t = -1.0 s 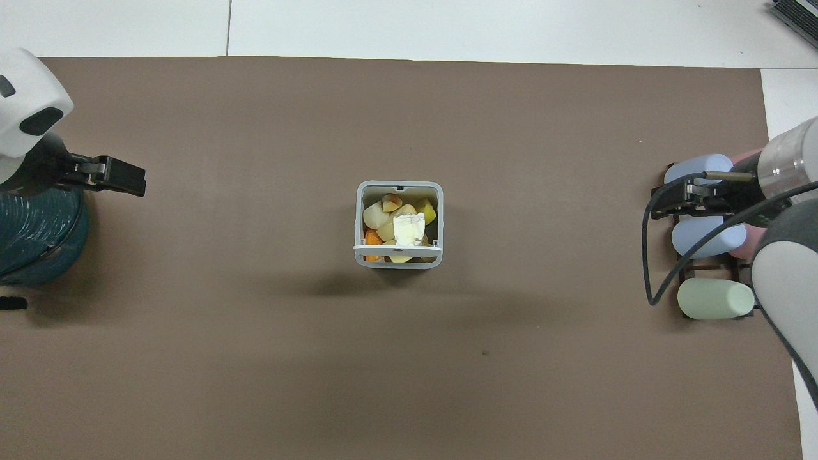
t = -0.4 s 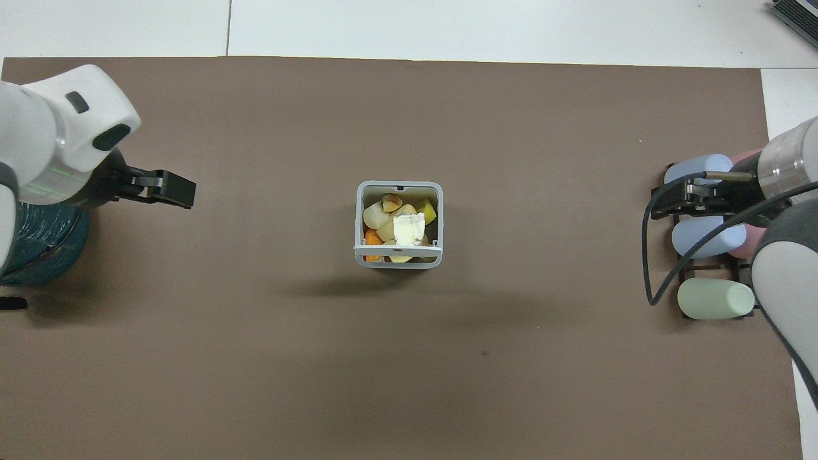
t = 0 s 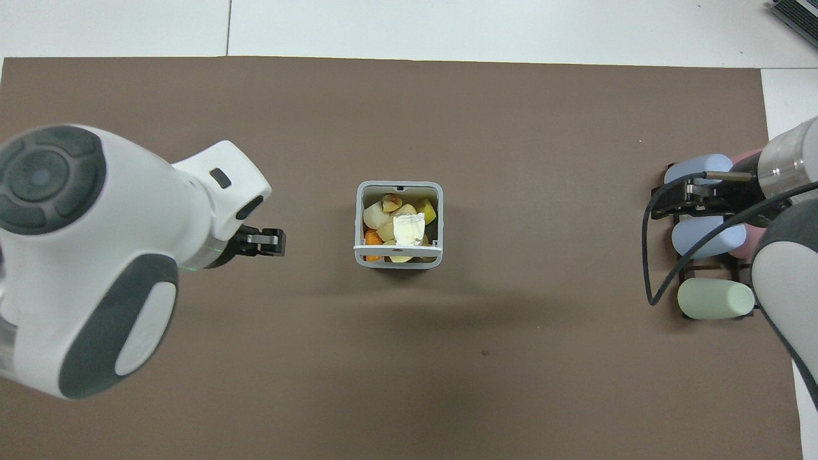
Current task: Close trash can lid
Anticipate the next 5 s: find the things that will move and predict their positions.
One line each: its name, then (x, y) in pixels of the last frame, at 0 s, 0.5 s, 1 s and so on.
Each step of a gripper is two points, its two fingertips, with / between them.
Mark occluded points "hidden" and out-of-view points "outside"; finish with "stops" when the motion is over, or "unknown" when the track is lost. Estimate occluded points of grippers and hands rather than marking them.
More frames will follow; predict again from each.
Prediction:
white trash can lid: (399, 252) (399, 252) (399, 252) (399, 239) (399, 228) stops
left gripper: (284, 252)/(284, 234) (362, 276)/(359, 261) (409, 267)/(403, 255) (416, 240)/(409, 227) (417, 222)/(409, 209) (418, 210)/(410, 199) (419, 205)/(411, 194) (422, 198)/(415, 187) (395, 173)/(388, 161) (300, 163)/(297, 148) (192, 177)/(188, 156)

